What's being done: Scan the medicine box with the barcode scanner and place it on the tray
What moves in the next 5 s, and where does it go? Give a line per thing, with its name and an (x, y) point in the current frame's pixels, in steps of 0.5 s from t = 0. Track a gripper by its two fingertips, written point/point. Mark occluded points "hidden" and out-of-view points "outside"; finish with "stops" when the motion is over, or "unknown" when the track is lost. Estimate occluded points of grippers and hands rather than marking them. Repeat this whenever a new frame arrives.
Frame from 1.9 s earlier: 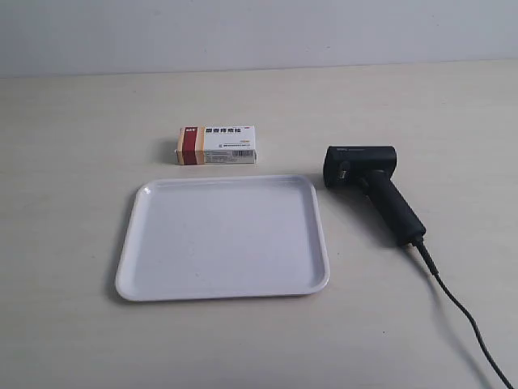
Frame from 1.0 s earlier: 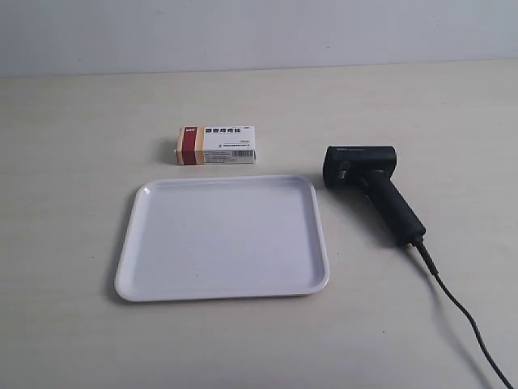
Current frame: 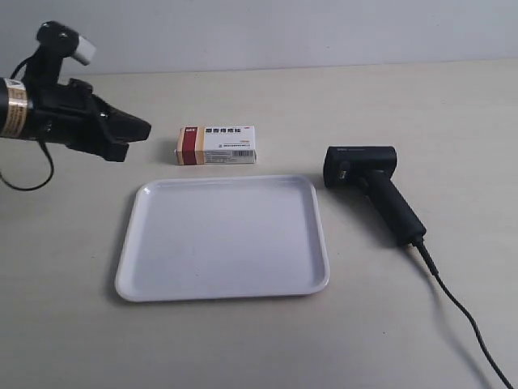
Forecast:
white and red medicine box: (216, 146) (216, 146) (216, 146) (213, 123) (210, 100) (203, 146) (196, 171) (194, 179) (193, 184) (194, 187) (204, 198)
black barcode scanner: (376, 189) (376, 189) (376, 189) (376, 189) (376, 189) (376, 189) (376, 189) (383, 185) (392, 181) (392, 174) (387, 181)
robot's left gripper: (152, 129)/(153, 129) (184, 101)/(212, 133) (203, 117)/(223, 155) (211, 134)/(222, 157) (207, 80)/(210, 109) (199, 139)/(200, 177) (190, 158)/(190, 199) (190, 159)/(190, 199) (188, 171)/(188, 211) (188, 171)/(188, 211) (198, 194)/(206, 226)
robot's right gripper: outside outside (516, 142)/(516, 143) (516, 141)/(516, 141) (450, 150)/(454, 151) (346, 169)/(411, 156) (337, 197)/(396, 175) (345, 189)/(385, 171) (368, 170)/(406, 146) (370, 177)/(408, 152) (362, 190)/(399, 173)

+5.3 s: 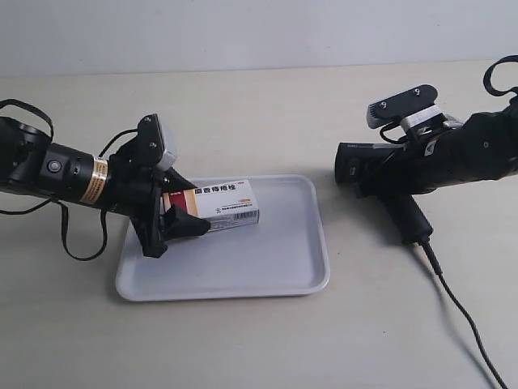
robot's left gripper: (201, 198)/(210, 230) (198, 196)/(211, 238) (183, 172)/(205, 223) (162, 98)/(196, 158) (120, 128)/(122, 131) outside outside outside outside stops
robot's right gripper: (364, 184)/(402, 170) (365, 184)/(403, 170) (356, 171)/(413, 151) (405, 39)/(460, 20) outside (495, 133)/(495, 133) stops

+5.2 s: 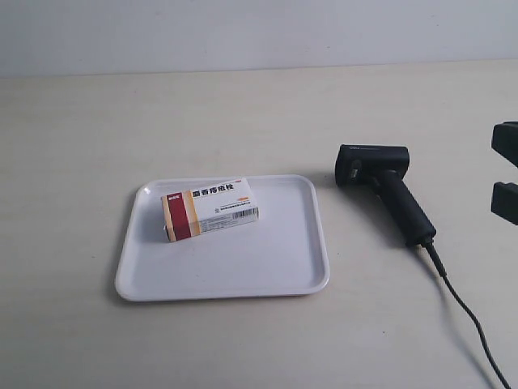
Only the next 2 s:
robot's right gripper: (494, 135)/(495, 135) outside outside outside outside

